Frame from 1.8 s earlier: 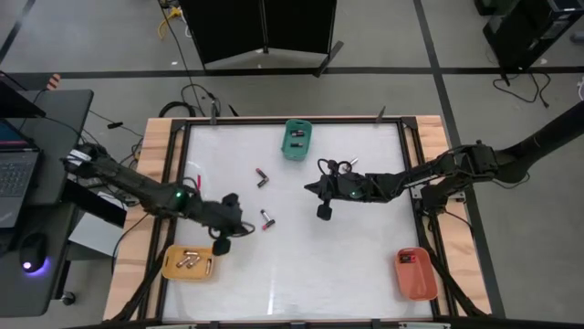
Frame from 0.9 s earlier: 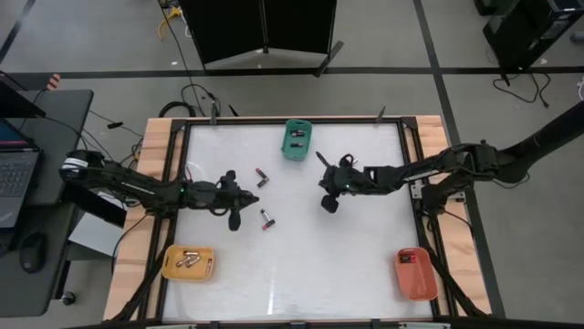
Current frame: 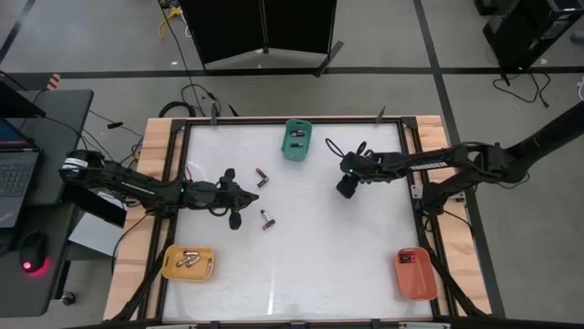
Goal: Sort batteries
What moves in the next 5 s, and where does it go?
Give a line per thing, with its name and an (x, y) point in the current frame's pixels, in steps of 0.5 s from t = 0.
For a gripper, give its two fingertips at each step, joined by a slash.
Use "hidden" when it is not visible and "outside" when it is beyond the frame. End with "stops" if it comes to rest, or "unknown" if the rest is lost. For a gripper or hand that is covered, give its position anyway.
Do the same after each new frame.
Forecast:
black and copper battery: hidden hidden hidden hidden hidden (298, 182) (298, 182) (298, 183) (299, 168) (299, 153) (299, 143)
robot's left gripper: (259, 197)/(259, 198) (259, 196)/(259, 197) (261, 190)/(261, 191) (272, 185)/(272, 185) (288, 177)/(288, 184) (297, 176)/(296, 188) (304, 179)/(302, 191) (303, 184)/(303, 189) (302, 182)/(301, 186) (298, 159)/(298, 162) (293, 132)/(293, 135)
robot's right gripper: (343, 178)/(350, 170) (347, 177)/(354, 170) (342, 180)/(344, 178) (306, 182)/(307, 179) (299, 185)/(300, 182) (299, 186)/(300, 182) (299, 186)/(300, 182) (299, 186)/(300, 183) (299, 187)/(301, 178) (304, 177)/(310, 165) (311, 173)/(312, 171)

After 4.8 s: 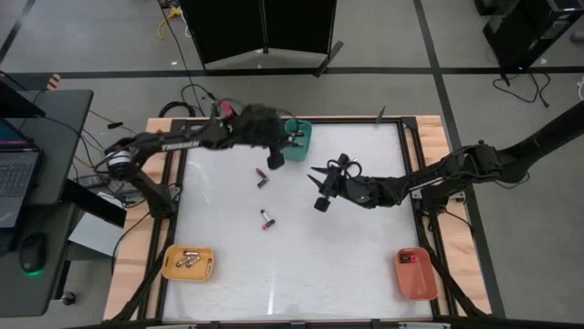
robot's left gripper: (293, 140)/(294, 143) (294, 133)/(294, 135) (293, 138)/(294, 141) (289, 141)/(290, 143) (287, 138)/(289, 142) (288, 129)/(288, 132) (268, 140)/(268, 140) (256, 160)/(256, 161) (259, 168)/(257, 173) (261, 167)/(258, 175) (257, 172)/(256, 176)

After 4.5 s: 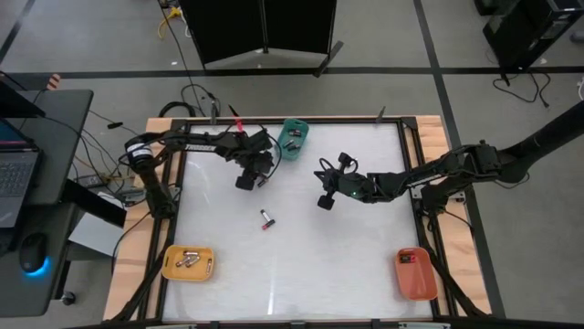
black and red battery: hidden hidden hidden (282, 169) (290, 176) (296, 180) (301, 183) (303, 184) (304, 183) (305, 183) hidden
robot's left gripper: (261, 167)/(258, 175) (257, 172)/(256, 176) (262, 167)/(262, 169) (282, 168)/(282, 171) (290, 178)/(289, 181) (303, 185)/(303, 188) (304, 184)/(304, 187) (304, 184)/(304, 186) (306, 184)/(305, 186) (307, 184)/(307, 187) (302, 180)/(302, 189)
robot's right gripper: (314, 173)/(315, 173) (314, 173)/(314, 173) (314, 173)/(314, 173) (309, 175)/(309, 175) (302, 185)/(302, 181) (302, 187)/(304, 176) (302, 188)/(303, 180) (302, 187)/(303, 183) (302, 189)/(303, 181) (302, 186)/(303, 182) (306, 184)/(307, 180)

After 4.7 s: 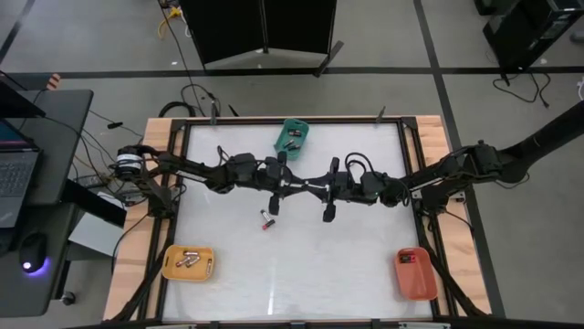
black and red battery: (305, 184) hidden hidden hidden hidden hidden hidden hidden hidden hidden (409, 264)
robot's left gripper: (308, 183)/(307, 188) (294, 181)/(294, 190) (273, 185)/(273, 193) (269, 187)/(268, 196) (266, 187)/(266, 196) (264, 188)/(264, 197) (264, 188)/(264, 197) (264, 188)/(264, 197) (264, 188)/(264, 197) (264, 188)/(264, 197) (255, 198)/(255, 207)
robot's right gripper: (302, 186)/(303, 182) (311, 187)/(312, 184) (347, 224)/(347, 221) (399, 257)/(399, 253) (409, 264)/(409, 260) (408, 269)/(408, 266) (408, 270)/(408, 265) (409, 270)/(409, 265) (406, 273)/(406, 265) (412, 262)/(412, 257) (362, 230)/(362, 230)

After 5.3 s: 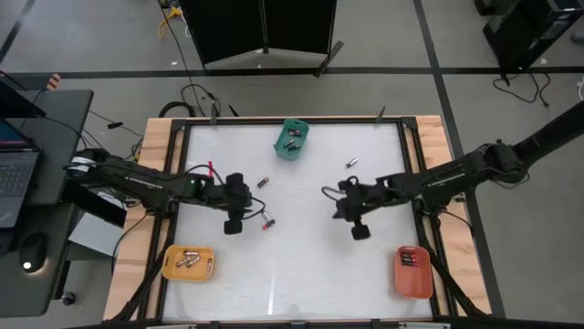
silver battery: (266, 216) (266, 216) (266, 216) (266, 216) (266, 216) (266, 216) hidden (282, 213) (301, 207) (307, 207) hidden
robot's left gripper: (252, 204)/(252, 210) (257, 209)/(257, 211) (265, 209)/(262, 217) (266, 206)/(263, 214) (266, 206)/(263, 212) (266, 202)/(263, 209) (272, 207)/(267, 212) (276, 209)/(276, 210) (279, 201)/(279, 201) stops
robot's right gripper: (335, 219)/(335, 219) (320, 205)/(320, 204) (323, 206)/(323, 206) (323, 206)/(322, 206) (322, 206)/(322, 206) (322, 206)/(322, 205) (322, 206)/(322, 206) (317, 204)/(317, 203) (303, 213)/(304, 210) (312, 206)/(315, 201) (315, 204)/(317, 200)

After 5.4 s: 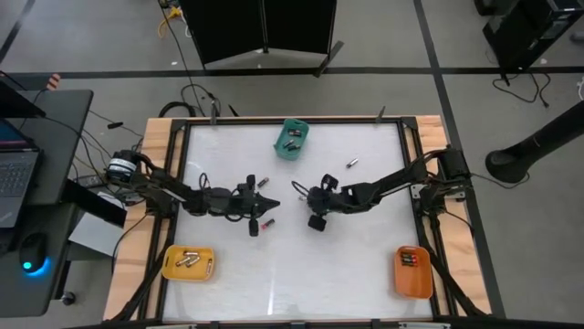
silver battery: hidden (284, 192) (284, 201) (284, 202) (284, 202) (284, 204) (285, 206) (286, 208) stops
robot's left gripper: (280, 203)/(280, 203) (279, 199)/(279, 201) (283, 201)/(282, 208) (288, 204)/(287, 213) (286, 206)/(285, 215) (283, 203)/(281, 213) (285, 203)/(284, 213) (288, 200)/(287, 209) (285, 207)/(283, 216) (293, 208)/(290, 217) (290, 213)/(289, 217)
robot's right gripper: (309, 203)/(310, 201) (289, 197)/(290, 193) (289, 204)/(289, 200) (289, 206)/(289, 202) (289, 204)/(289, 200) (289, 210)/(290, 206) stops

